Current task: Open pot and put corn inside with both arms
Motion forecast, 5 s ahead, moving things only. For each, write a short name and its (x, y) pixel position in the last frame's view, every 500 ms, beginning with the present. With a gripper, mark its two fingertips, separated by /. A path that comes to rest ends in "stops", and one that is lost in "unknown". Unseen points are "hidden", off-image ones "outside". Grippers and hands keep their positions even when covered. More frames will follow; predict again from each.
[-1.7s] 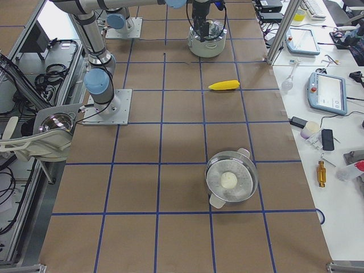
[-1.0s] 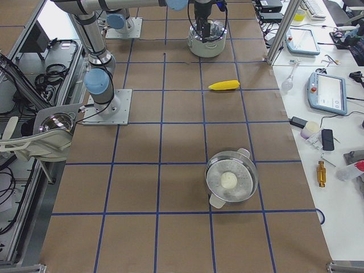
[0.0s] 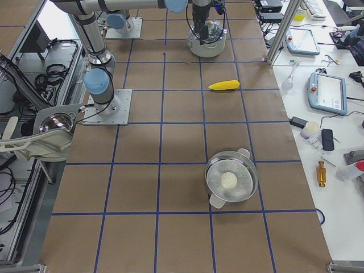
robot's left gripper: outside outside outside outside outside outside outside outside outside (212, 8)/(213, 16) (210, 14)/(212, 22)

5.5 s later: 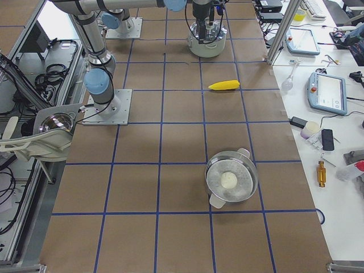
yellow corn cob: (225, 85) (225, 85) (225, 85) (225, 85) (225, 85) (225, 85) (225, 85) (225, 85) (225, 82) (225, 74) (225, 66)
glass pot lid: (208, 30) (208, 30) (208, 30) (208, 30) (208, 30) (208, 30) (207, 26) (205, 17) (203, 13) (202, 15) (200, 17)
robot's left gripper: (210, 17)/(211, 25) (209, 19)/(210, 26) (209, 21)/(210, 26) (210, 18)/(211, 23) (211, 7)/(212, 12) outside outside/(207, 0) (206, 4)/(206, 8) (205, 7)/(204, 10) (202, 9)/(202, 13) (201, 10)/(201, 14)
robot's right gripper: (199, 32)/(201, 43) (199, 33)/(201, 44) (199, 34)/(200, 45) (199, 34)/(201, 45) (199, 34)/(201, 46) (209, 45)/(210, 57) (224, 69)/(226, 79) (230, 78)/(232, 88) (226, 80)/(227, 90) (223, 84)/(224, 90) (226, 77)/(227, 82)

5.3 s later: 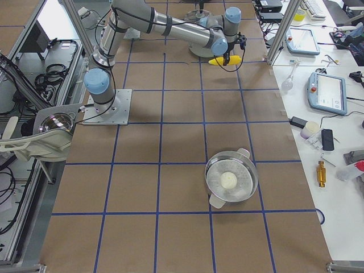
yellow corn cob: (225, 60) (218, 49) (211, 38) (206, 29) (207, 34) (209, 38) stops
glass pot lid: (199, 18) (199, 19) (199, 19) (199, 20) (199, 20) (199, 20) (200, 20) (201, 20) (203, 23) (205, 27) (208, 30)
robot's left gripper: (201, 6)/(202, 13) outside/(203, 2) outside outside outside outside outside outside outside outside outside
robot's right gripper: (224, 60)/(225, 65) (213, 39)/(213, 43) (205, 30)/(205, 33) (205, 30)/(205, 33) (206, 31)/(206, 35) (206, 25)/(208, 35) (209, 23)/(211, 33) (210, 33)/(211, 43) (205, 43)/(206, 54) stops

